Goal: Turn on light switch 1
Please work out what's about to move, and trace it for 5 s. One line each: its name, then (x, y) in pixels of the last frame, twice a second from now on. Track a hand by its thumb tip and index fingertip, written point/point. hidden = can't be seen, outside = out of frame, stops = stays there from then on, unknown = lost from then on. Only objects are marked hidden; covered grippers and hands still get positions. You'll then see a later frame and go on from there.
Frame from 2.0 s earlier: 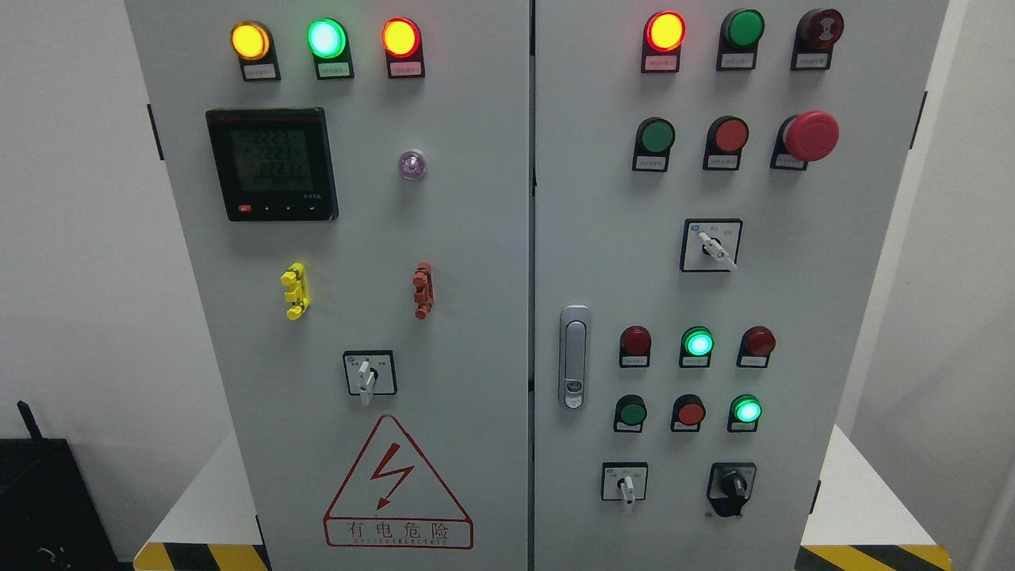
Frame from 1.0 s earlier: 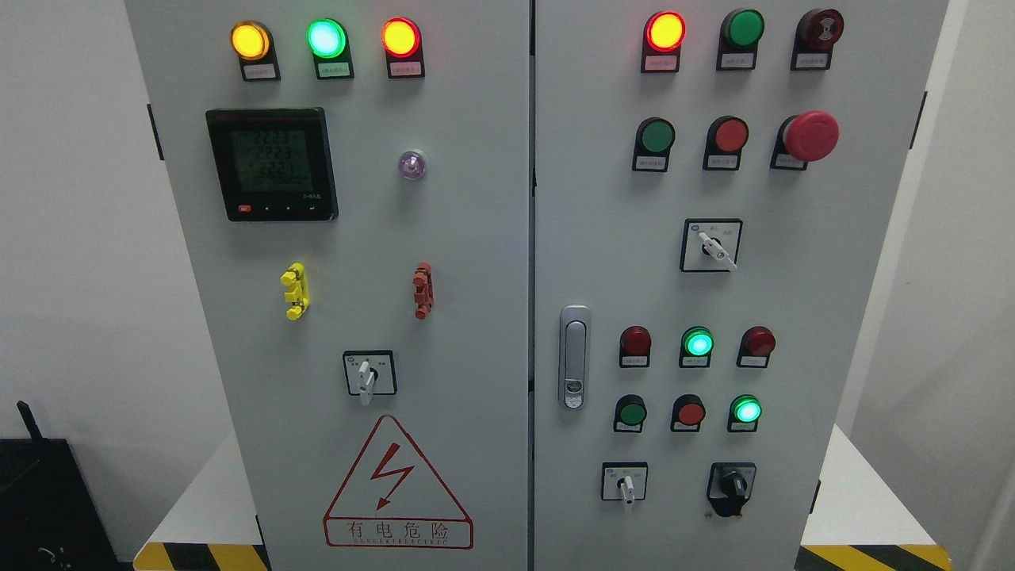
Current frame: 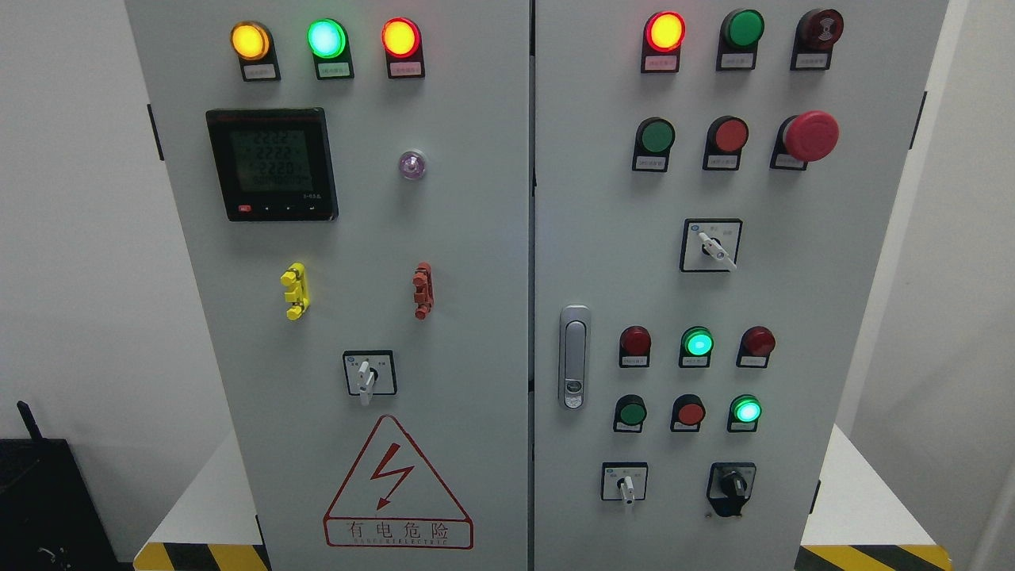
gray robot hand: outside outside outside outside outside (377, 569)/(358, 560) (375, 552)/(358, 547) (372, 519)/(356, 520) (372, 497)/(357, 501) (366, 475)/(352, 482) (362, 453)/(348, 462)

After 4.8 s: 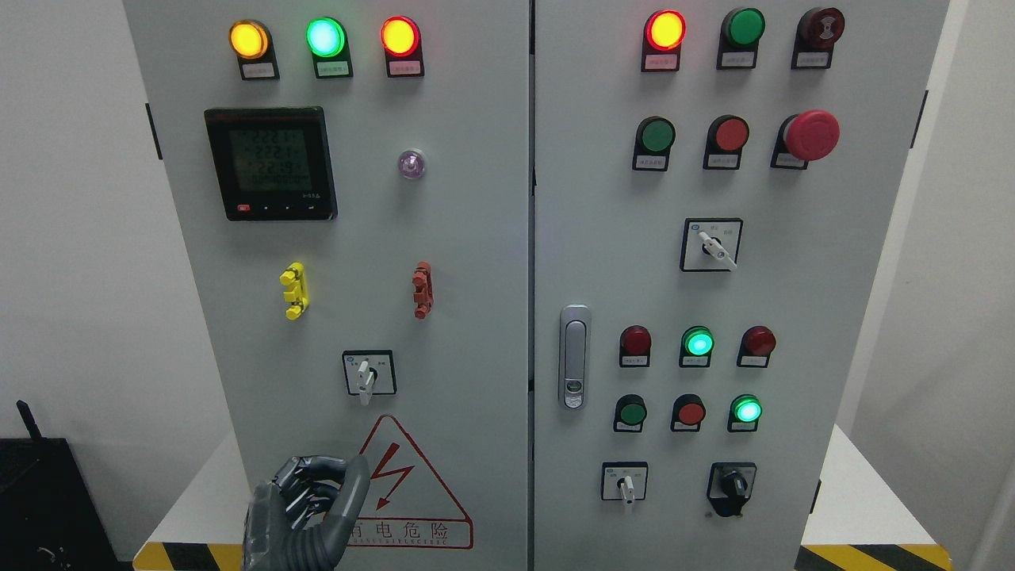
gray robot hand: (360, 460)/(347, 469) (364, 440)/(350, 451) (367, 428)/(352, 438) (369, 416)/(353, 427) (369, 408)/(353, 420) (368, 400)/(352, 413) (368, 394)/(353, 407) (369, 387)/(355, 401) (371, 383)/(357, 397) stops

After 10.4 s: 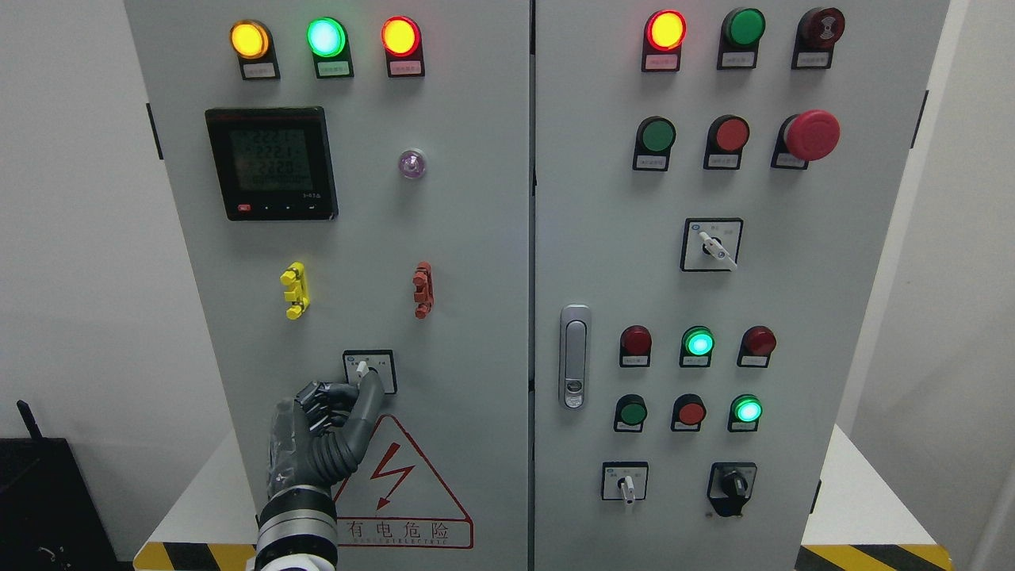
gray robot hand: (373, 374)/(358, 392) (370, 373)/(357, 392) (366, 372)/(355, 391) (361, 371)/(353, 390) (363, 371)/(353, 390) (369, 371)/(355, 390) (374, 370)/(355, 392) (377, 373)/(358, 396) (376, 386)/(357, 411) (371, 401)/(352, 427) outside

